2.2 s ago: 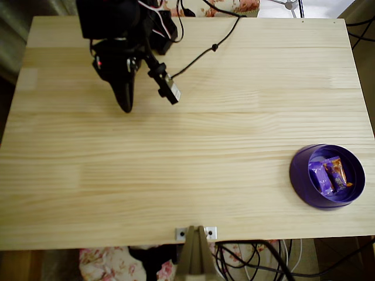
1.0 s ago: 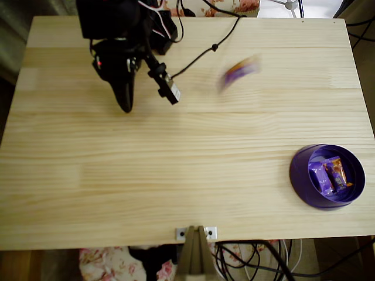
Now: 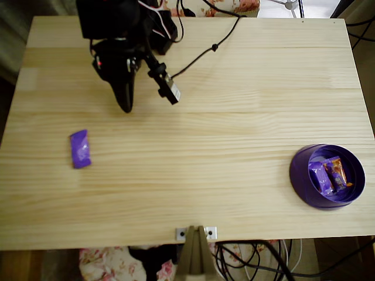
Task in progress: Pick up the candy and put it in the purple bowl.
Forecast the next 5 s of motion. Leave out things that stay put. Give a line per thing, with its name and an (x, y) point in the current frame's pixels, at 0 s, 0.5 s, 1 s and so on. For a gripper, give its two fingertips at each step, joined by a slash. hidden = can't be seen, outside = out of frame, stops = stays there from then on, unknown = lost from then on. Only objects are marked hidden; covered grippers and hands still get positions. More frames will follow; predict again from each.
purple and orange wrapped candy: (80, 149) (80, 149) (80, 149) (80, 149) (80, 149) (80, 149) hidden (80, 149) (82, 148) (84, 143) (82, 138)
gripper: (130, 112)/(130, 112) (130, 112)/(130, 112) (135, 113)/(135, 113) (145, 105)/(145, 105) (148, 101)/(148, 101) (132, 119)/(132, 119) (96, 140)/(86, 141) (87, 144)/(72, 145) (91, 151)/(77, 152) (91, 151)/(89, 151) (92, 142)/(92, 142)

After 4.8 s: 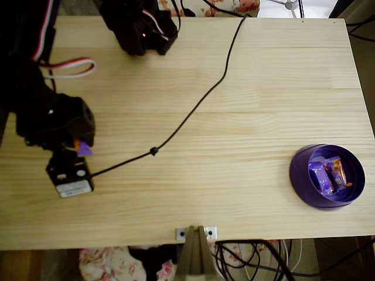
purple and orange wrapped candy: (82, 138) hidden (158, 100) (201, 110) (254, 124) (306, 138) (349, 141) (352, 148) (329, 157) (324, 159) (324, 159)
gripper: (89, 147)/(89, 147) (107, 131)/(107, 131) (155, 117)/(155, 117) (212, 123)/(212, 123) (264, 139)/(264, 139) (315, 148)/(315, 149) outside outside (335, 164)/(335, 164) (249, 136)/(249, 136) (125, 97)/(125, 97)

